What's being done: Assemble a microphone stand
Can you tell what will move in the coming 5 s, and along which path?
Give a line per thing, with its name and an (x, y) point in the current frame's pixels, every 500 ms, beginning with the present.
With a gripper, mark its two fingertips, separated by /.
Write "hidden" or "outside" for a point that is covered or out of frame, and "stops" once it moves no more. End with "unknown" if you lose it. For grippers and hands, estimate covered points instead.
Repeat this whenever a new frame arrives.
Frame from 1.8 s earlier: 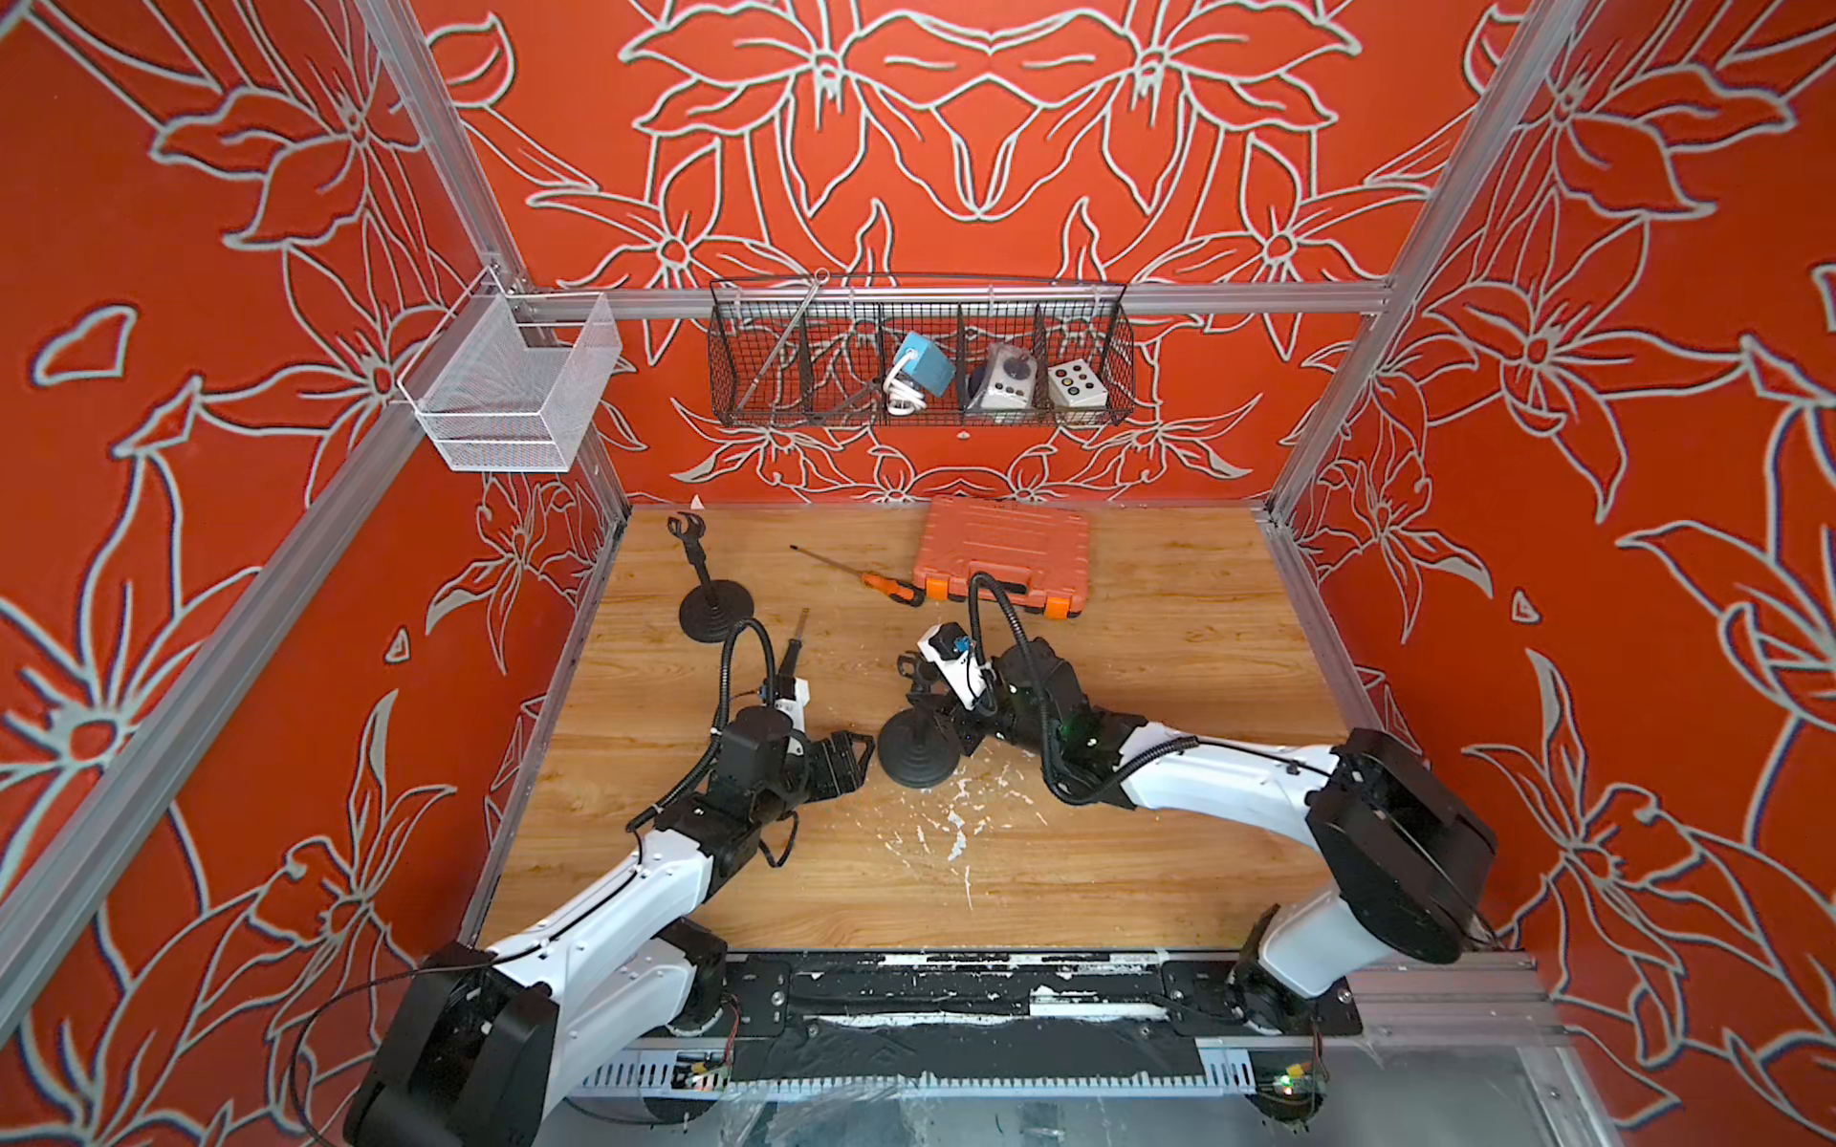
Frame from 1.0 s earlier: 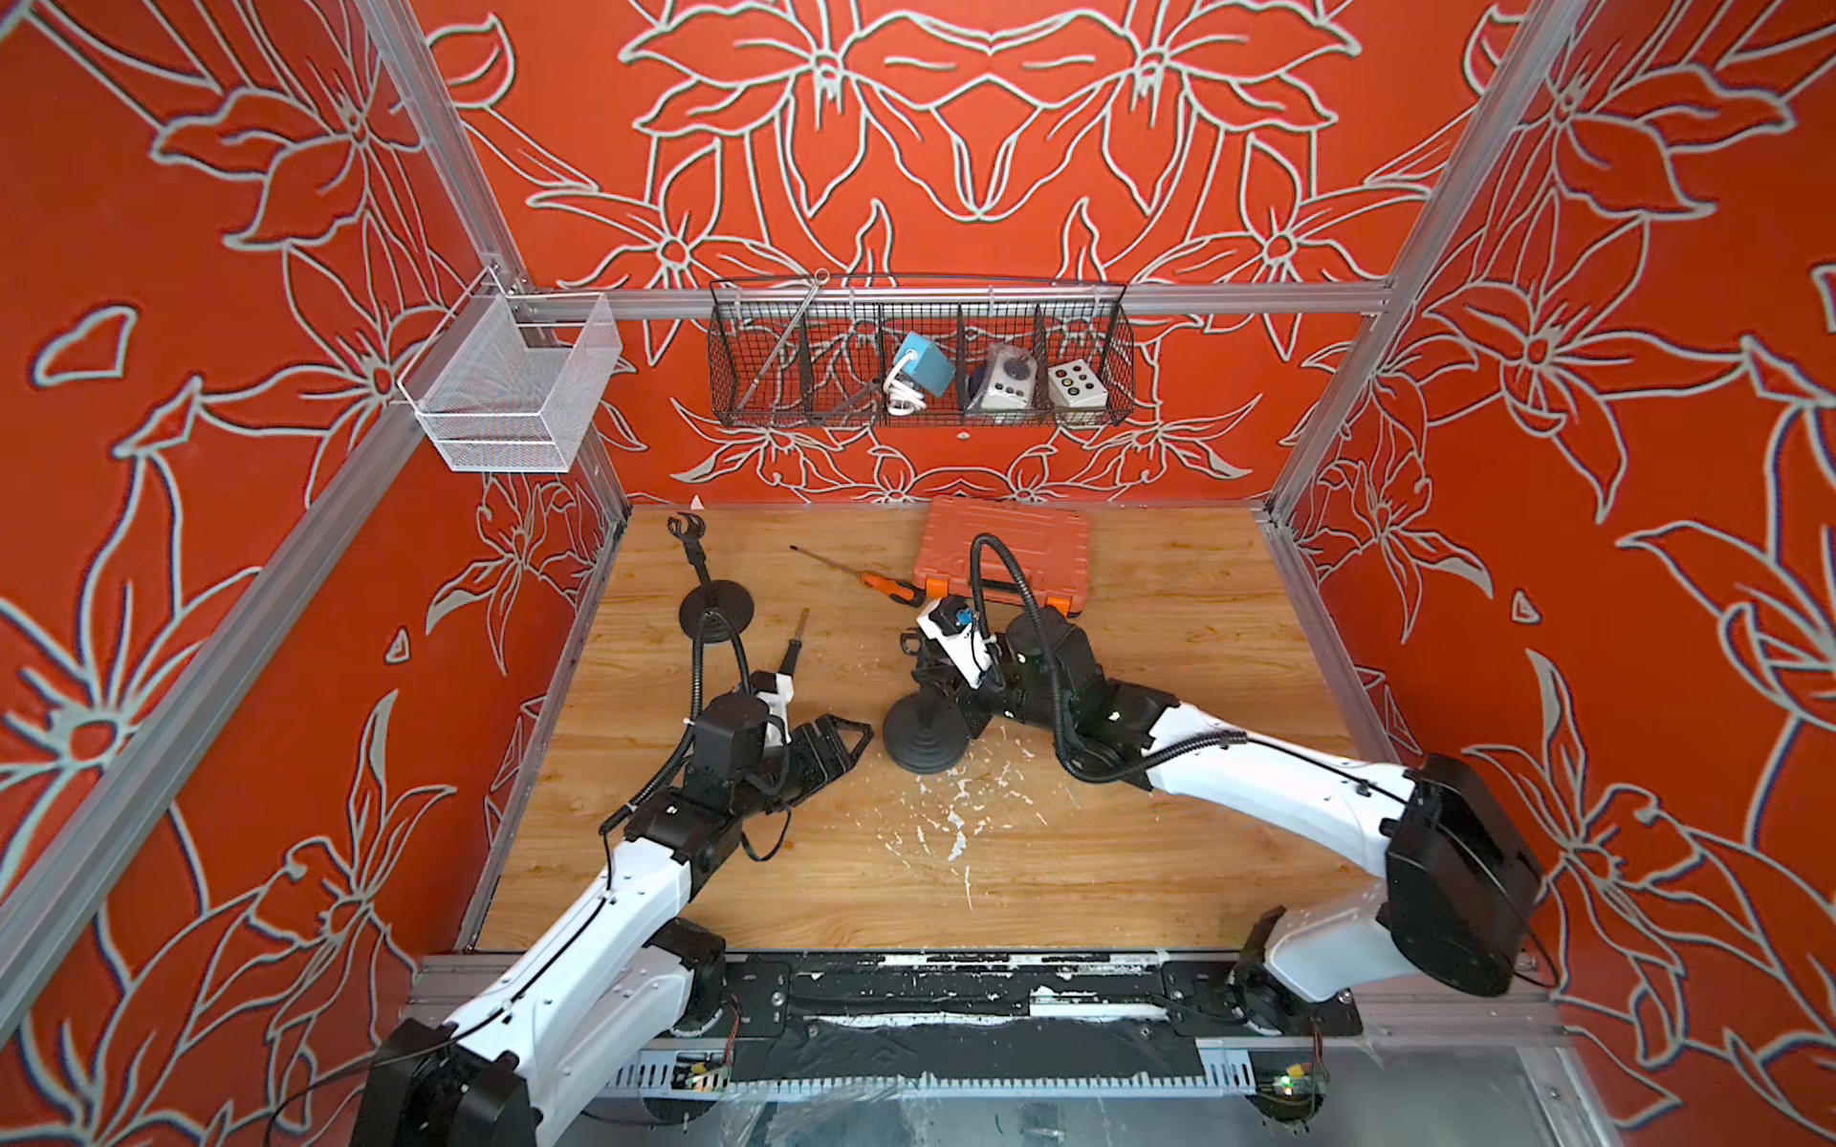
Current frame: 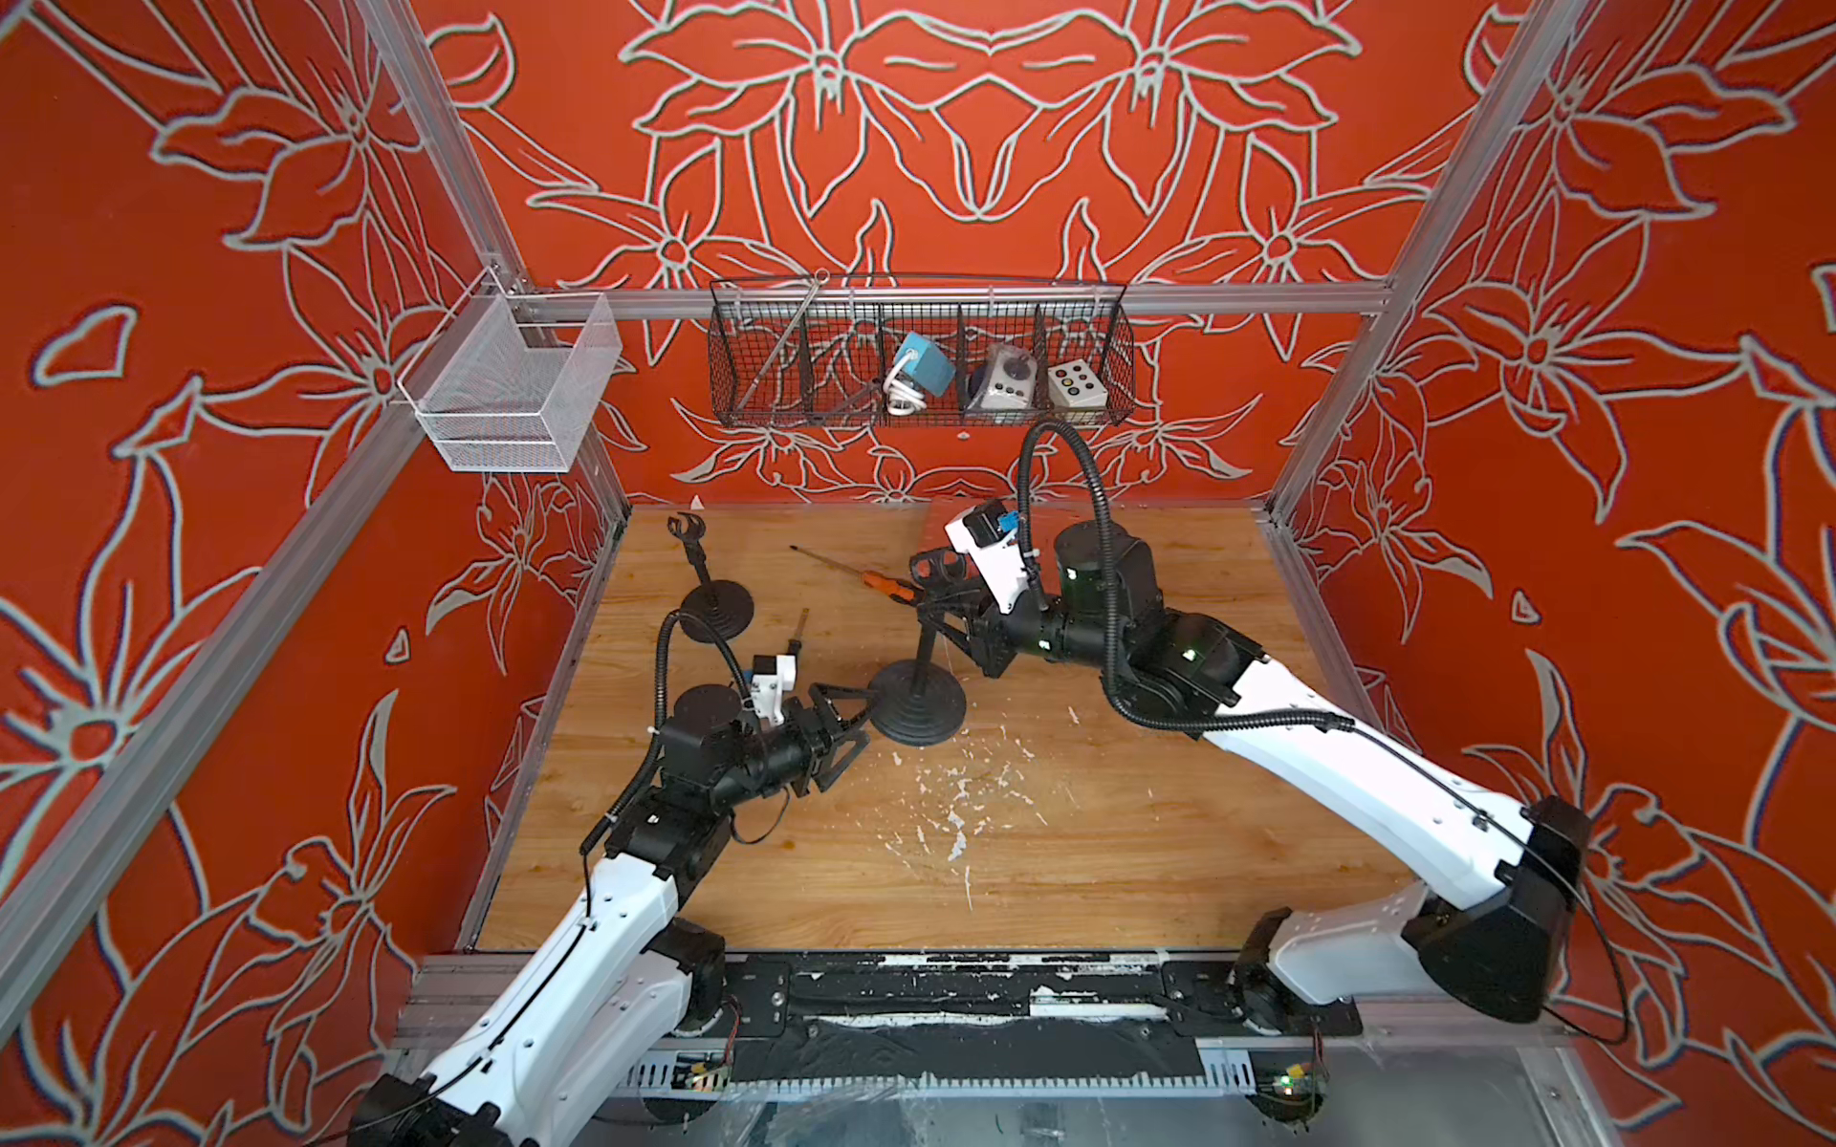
black microphone stand with round base: (921, 665) (901, 674) (881, 662) (861, 639) (841, 634) (806, 596) (831, 584) (847, 579) stops
robot's left gripper: (867, 734)/(881, 697) (872, 717)/(879, 692) (860, 698)/(862, 690) (846, 677)/(847, 669) (824, 676)/(824, 667) (795, 643)/(794, 634) (822, 627)/(821, 618) (836, 618)/(835, 609) stops
robot's right gripper: (919, 609)/(930, 598) (899, 616)/(909, 606) (880, 607)/(890, 597) (859, 584)/(874, 576) (840, 587)/(881, 564) (885, 610)/(911, 585) (897, 612)/(909, 580) (869, 589)/(886, 555) (842, 588)/(856, 558) (834, 577)/(839, 570) (826, 586)/(862, 565)

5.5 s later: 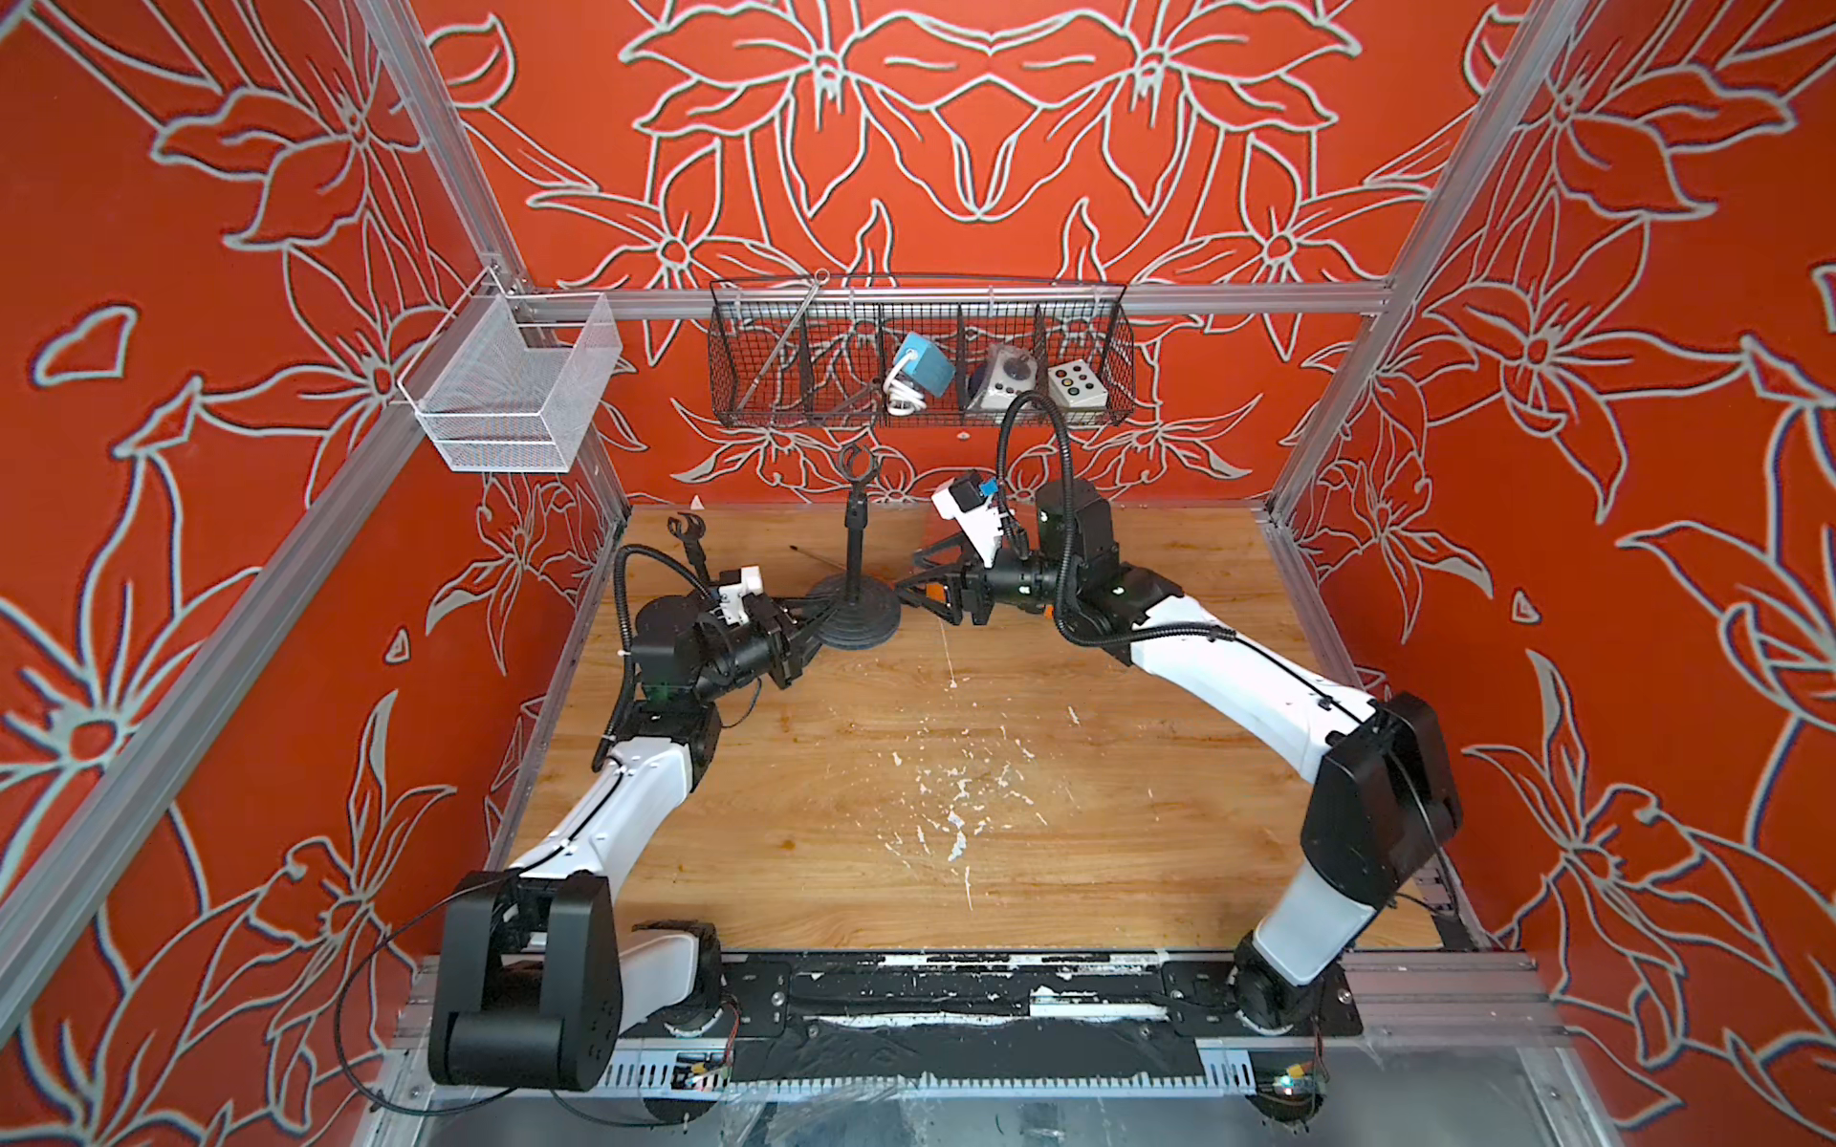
robot's right gripper: (894, 588)/(910, 561) (879, 605)/(886, 569) (855, 597)/(862, 569) (840, 586)/(849, 578) (834, 623)/(873, 588) (885, 608)/(901, 575) (862, 598)/(874, 564) (859, 597)/(864, 589) (850, 598)/(886, 577) (884, 610)/(906, 579) (879, 615)/(895, 582)

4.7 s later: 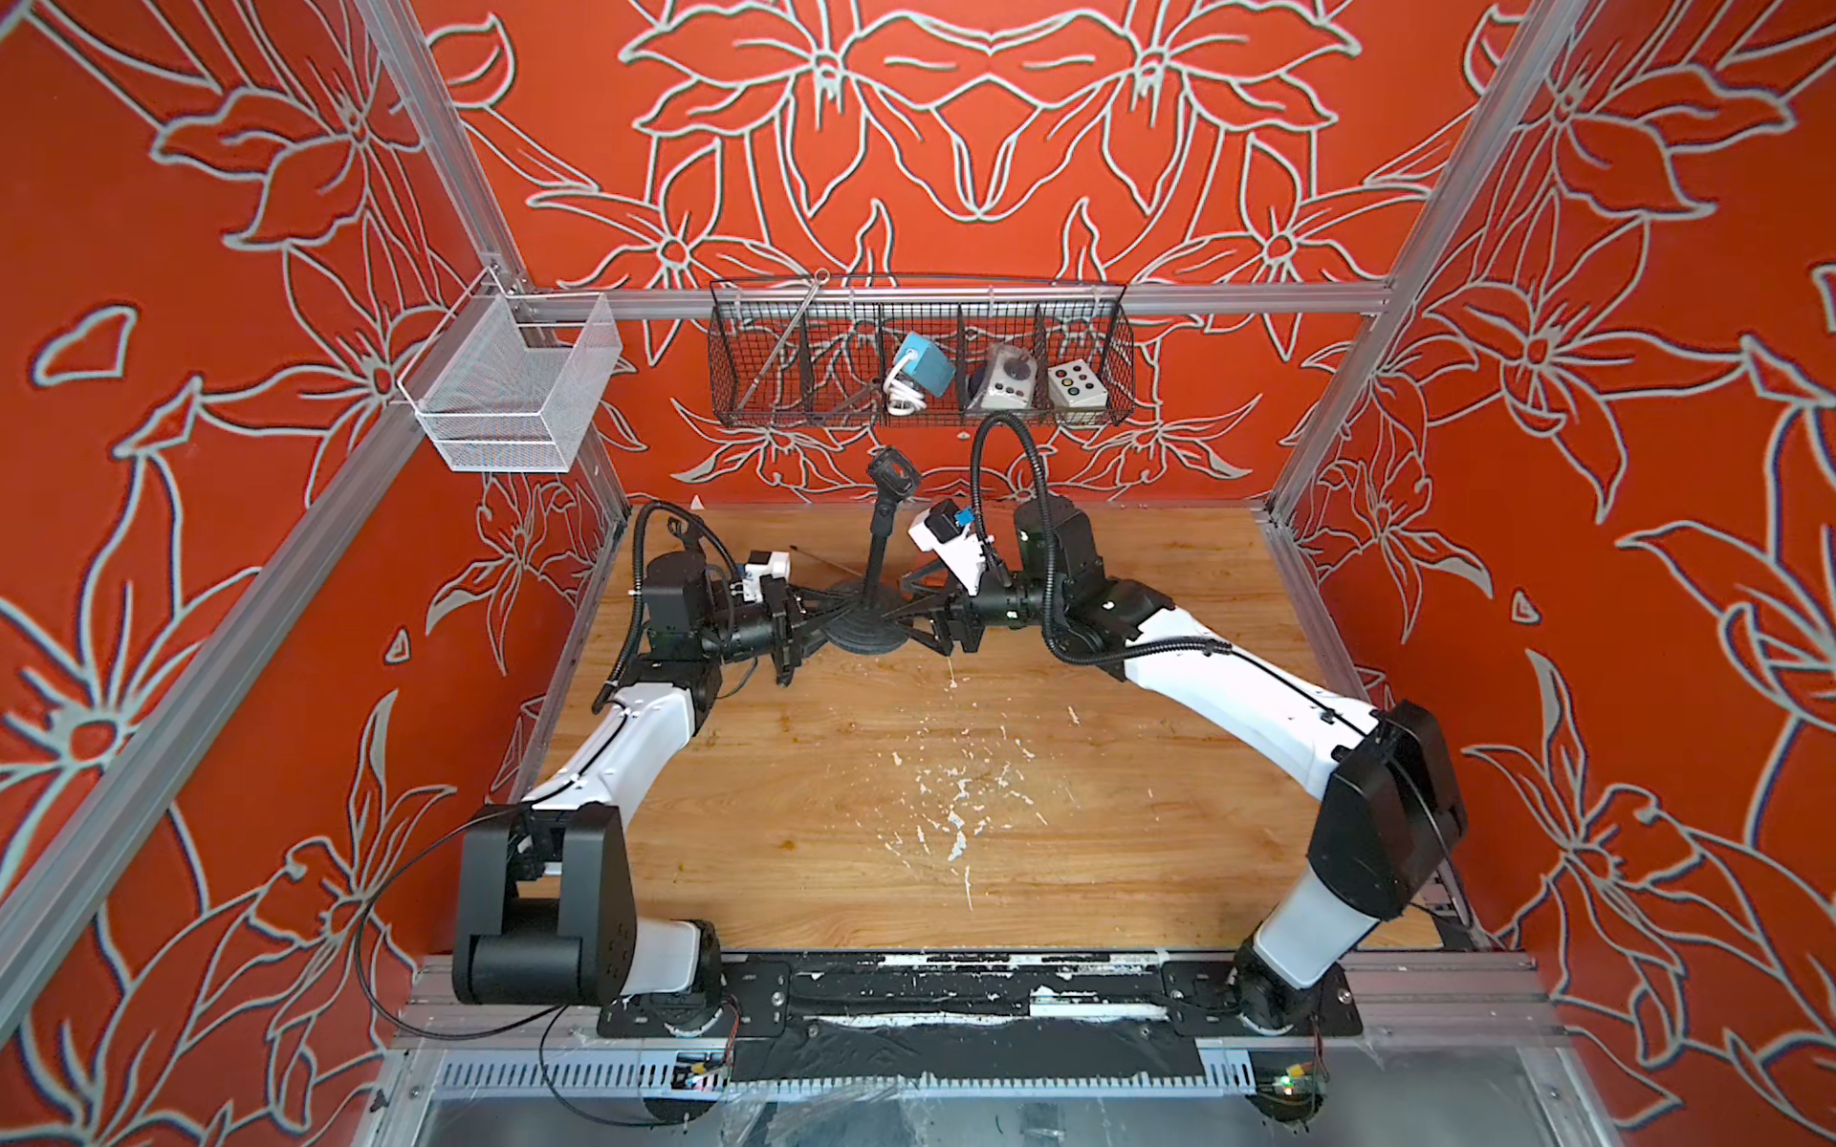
robot's right gripper: (885, 619)/(902, 584) (874, 602)/(888, 573) (861, 568)/(864, 563) (868, 561)/(880, 558) (876, 603)/(911, 573) (887, 603)/(905, 568) (867, 594)/(878, 568) (849, 576)/(860, 570) (831, 602)/(878, 570) (884, 604)/(912, 569) (870, 589)/(889, 563)

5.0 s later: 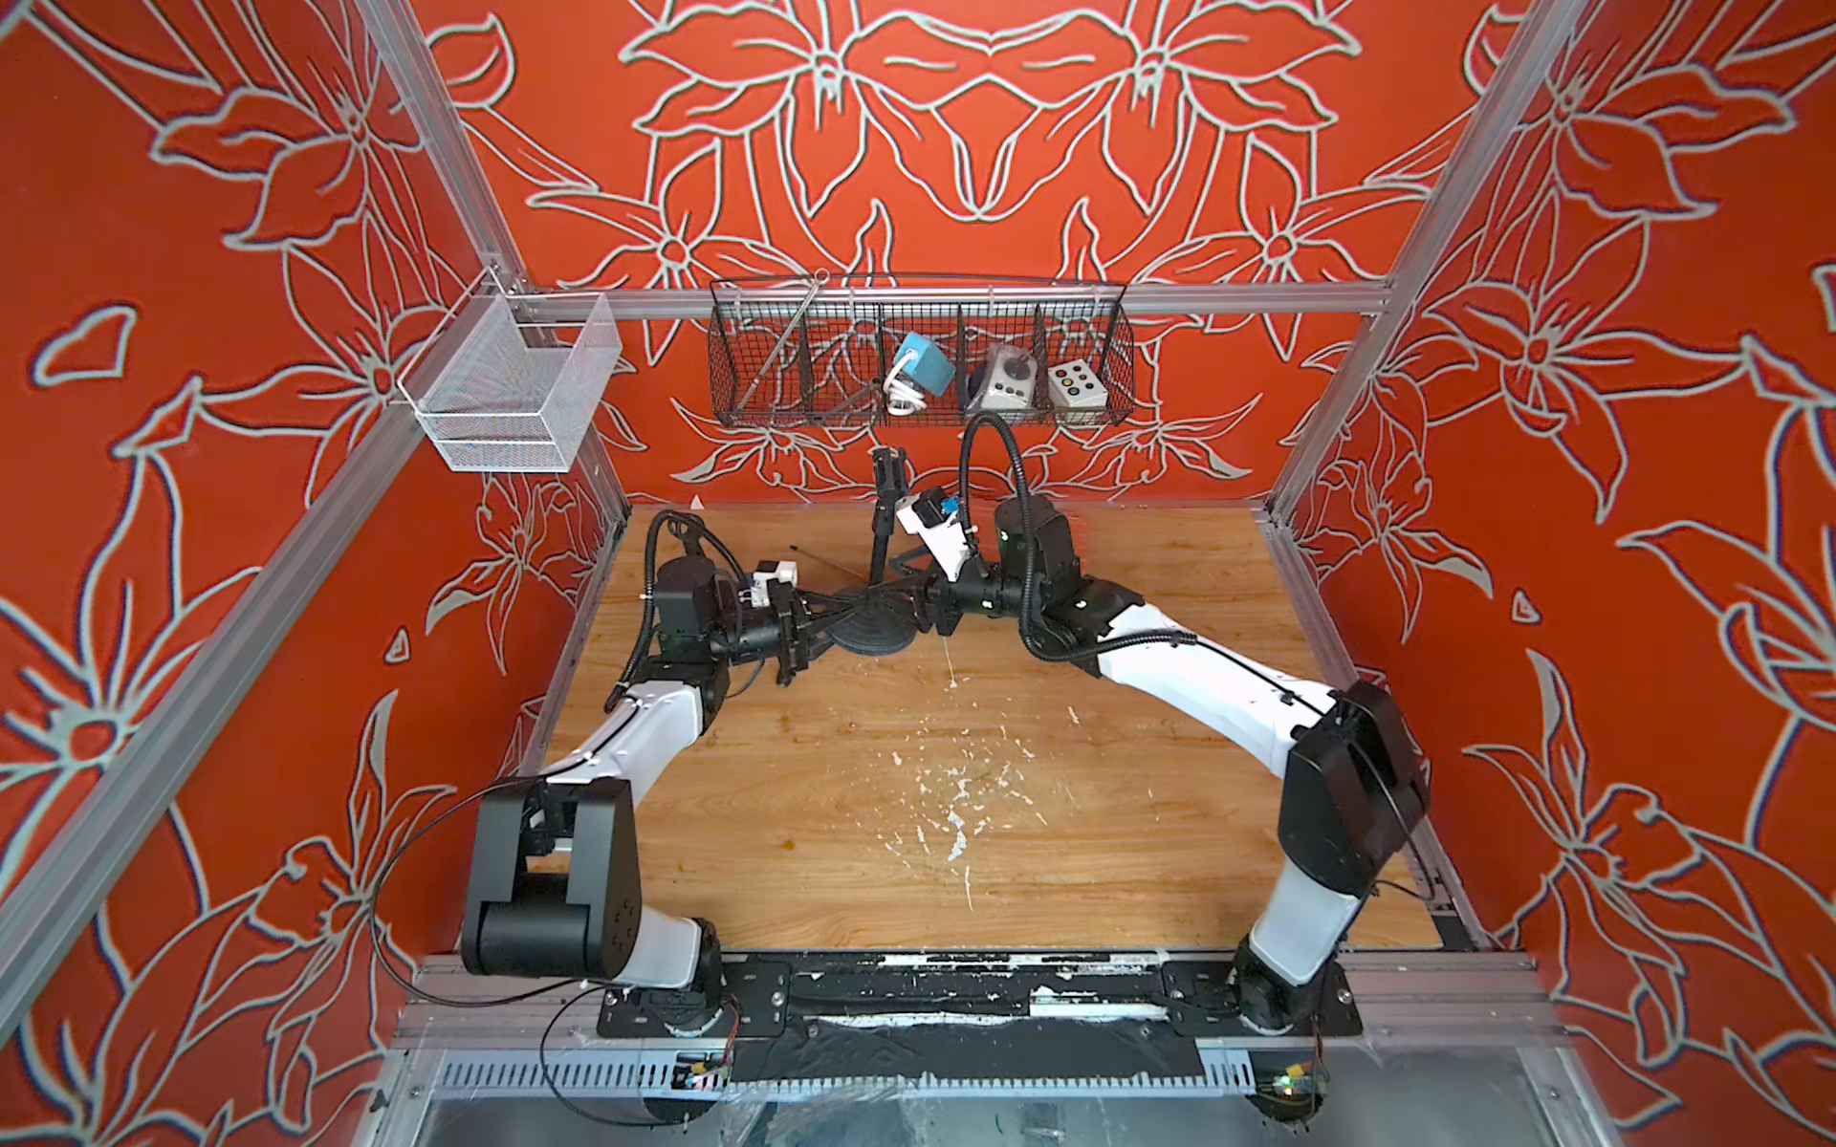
black microphone stand with round base: (875, 573) (873, 573) (871, 573) (873, 569) (869, 549) (839, 562) (770, 607) (741, 640) (748, 648) (743, 650) (726, 662)
robot's left gripper: (860, 617)/(860, 607) (856, 615)/(856, 606) (857, 613)/(857, 604) (846, 616)/(847, 608) (812, 559)/(819, 555) (814, 558)/(821, 553) (734, 651)/(737, 642) (718, 681)/(720, 671) (725, 688)/(728, 679) (718, 685)/(723, 666) (701, 707)/(708, 684)
robot's right gripper: (871, 591)/(890, 564) (857, 574)/(863, 569) (841, 579)/(879, 562) (912, 644)/(960, 611) (973, 662)/(1026, 639) (992, 658)/(1044, 638) (992, 673)/(1041, 654) (1006, 670)/(1056, 650) stops

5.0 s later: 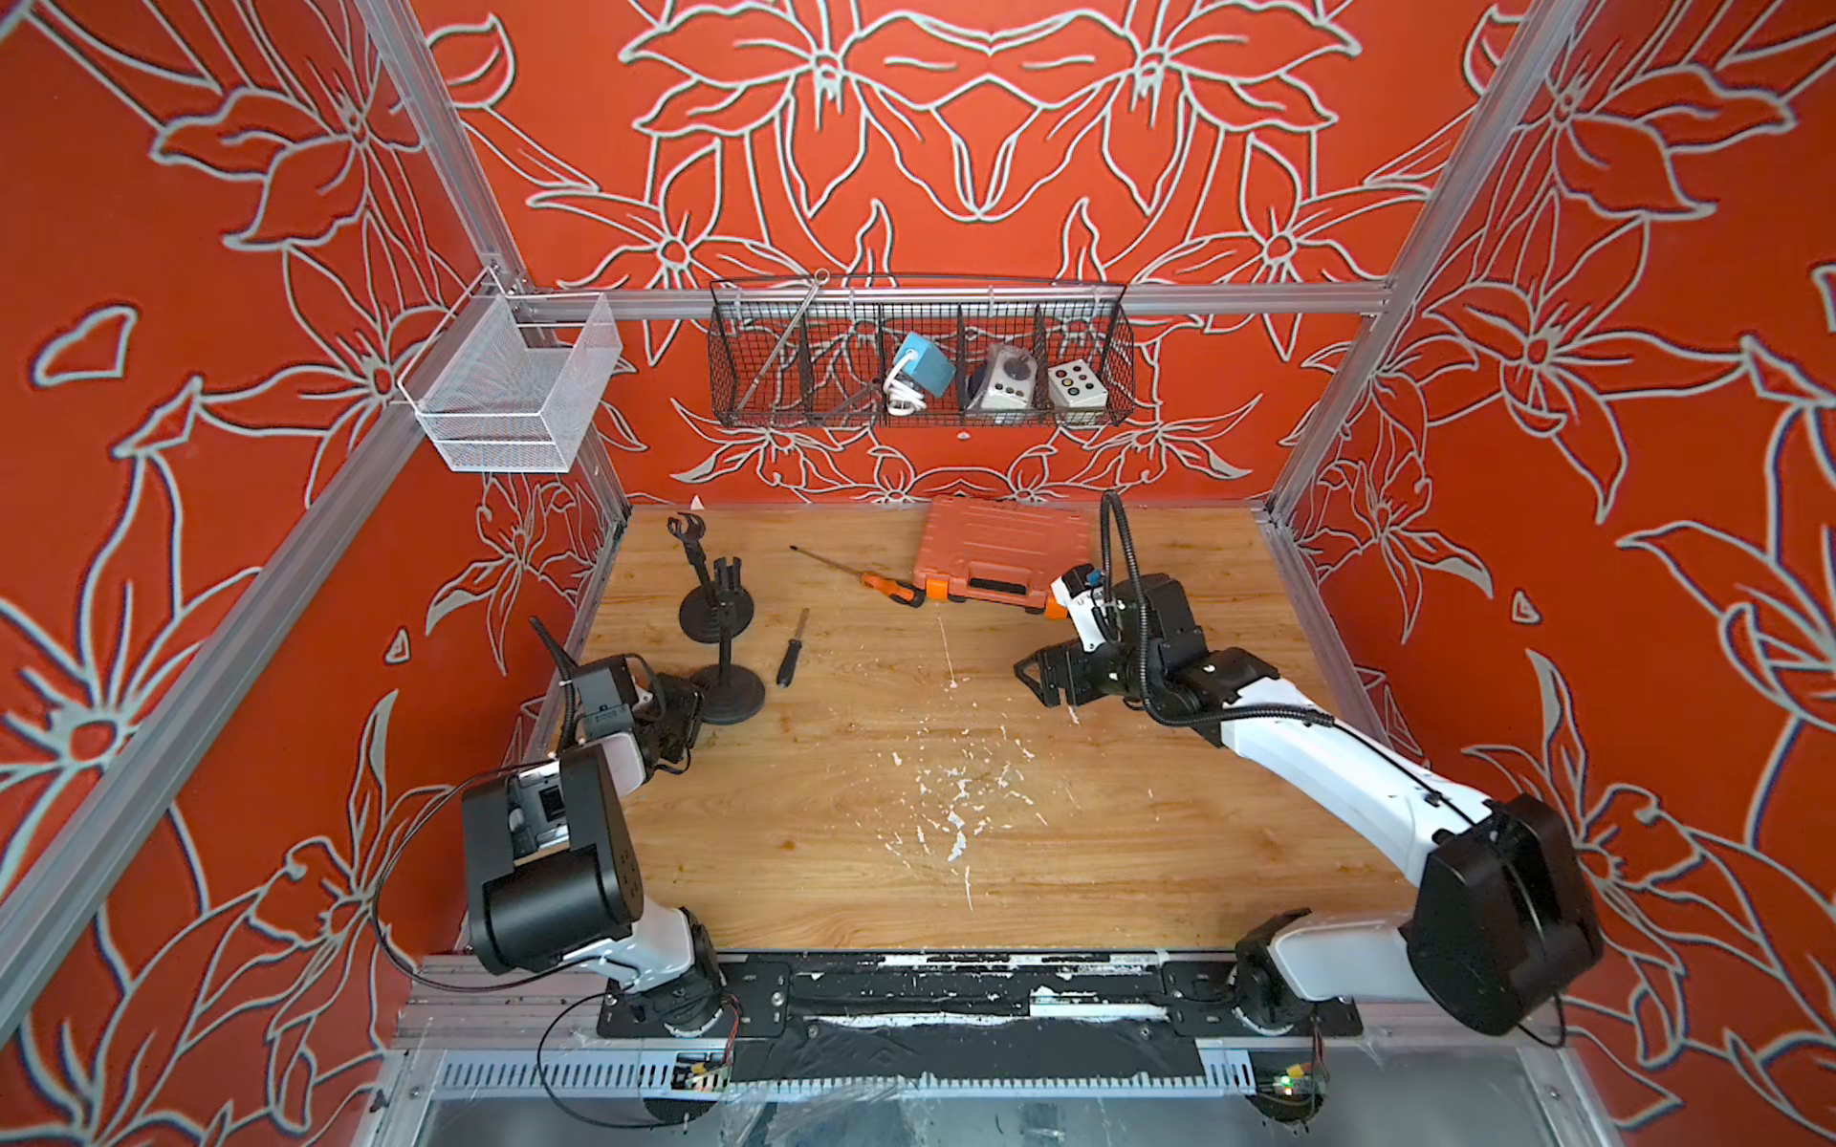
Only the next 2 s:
robot's left gripper: (701, 707)/(708, 684) (658, 732)/(672, 707) (639, 713)/(674, 686) (692, 688)/(734, 676) (713, 687)/(757, 681)
robot's right gripper: (1018, 667)/(1067, 652) (1031, 659)/(1084, 645) (1120, 635)/(1189, 631) (1154, 665)/(1225, 658) (1160, 667)/(1230, 660)

